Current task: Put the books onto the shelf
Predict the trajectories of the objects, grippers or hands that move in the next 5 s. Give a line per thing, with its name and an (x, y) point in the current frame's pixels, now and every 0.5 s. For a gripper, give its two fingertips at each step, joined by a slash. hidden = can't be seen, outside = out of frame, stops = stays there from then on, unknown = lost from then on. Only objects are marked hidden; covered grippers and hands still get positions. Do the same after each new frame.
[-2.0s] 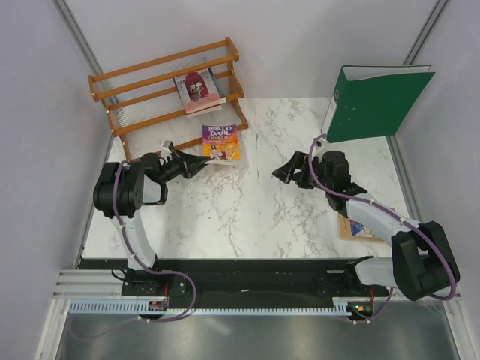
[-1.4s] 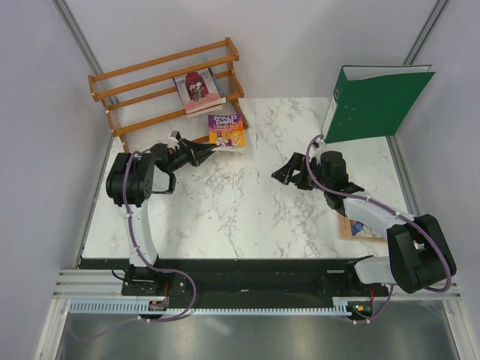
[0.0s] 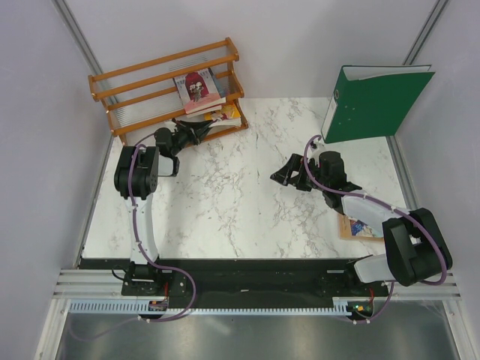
purple and orange Roald Dahl book: (222, 110) (222, 114) (221, 120) (220, 124) stops
tan Othello book: (365, 223) (365, 223) (365, 223) (365, 223) (365, 223) (365, 223) (365, 222) (365, 220) (365, 218) (351, 215) (334, 213)
robot's left gripper: (213, 122)/(213, 122) (215, 128)/(213, 122) (214, 137)/(209, 118) (215, 148)/(211, 127) (214, 162)/(218, 141) (256, 209)/(276, 205) (282, 212)/(303, 213) (281, 215)/(302, 216) (280, 217)/(300, 219) (275, 215)/(295, 218) (276, 216)/(296, 217)
robot's right gripper: (272, 176)/(288, 180) (272, 176)/(288, 180) (273, 176)/(288, 180) (273, 176)/(288, 180) (277, 173)/(294, 178) (323, 174)/(341, 190) (380, 207)/(393, 230) (391, 225)/(399, 249) (392, 213)/(399, 235) (351, 180)/(366, 196) (333, 183)/(351, 195)

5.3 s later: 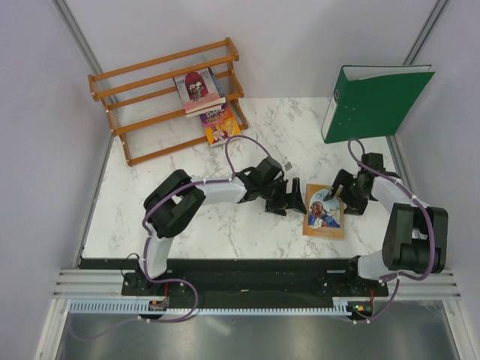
tan Othello book: (325, 211) (316, 203) (308, 194) (300, 185) (288, 181) (275, 177) (249, 169) (242, 159) (238, 150) (232, 140) (226, 129)
robot's left gripper: (287, 214)/(306, 212) (289, 216)/(307, 213) (275, 219)/(293, 214) (268, 211)/(280, 209) (280, 203)/(283, 202) (277, 200)/(277, 200) (241, 188)/(241, 188) (232, 181)/(232, 181) (232, 170)/(232, 170) (227, 156)/(227, 156) (224, 146)/(224, 146)
robot's right gripper: (325, 199)/(343, 211) (306, 205)/(324, 214) (302, 203)/(302, 204) (295, 184)/(296, 184) (291, 179)/(291, 179) (289, 175)/(299, 181) (292, 163)/(303, 170) (290, 166)/(301, 173) (289, 168)/(300, 176) stops

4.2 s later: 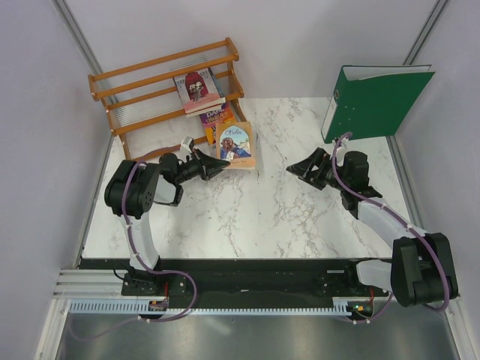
tan Othello book: (235, 146) (229, 135) (223, 124) (222, 116) stops
robot's left gripper: (229, 163)/(229, 163) (227, 152)/(227, 152) (220, 141)/(220, 141) (219, 129)/(219, 129) (217, 127)/(217, 127) (219, 133)/(219, 129) (219, 134)/(218, 125) (219, 131)/(217, 122) (218, 129)/(218, 129) (217, 129)/(217, 129) (217, 135)/(216, 129)

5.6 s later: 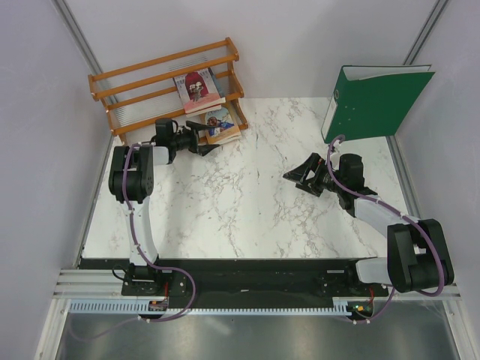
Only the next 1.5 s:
robot's left gripper: (219, 145)/(217, 127) (214, 172)/(215, 151) (182, 195)/(199, 183) (171, 200)/(193, 191)
robot's right gripper: (285, 176)/(296, 184) (285, 176)/(296, 184) (289, 175)/(303, 182) (321, 162)/(344, 171)

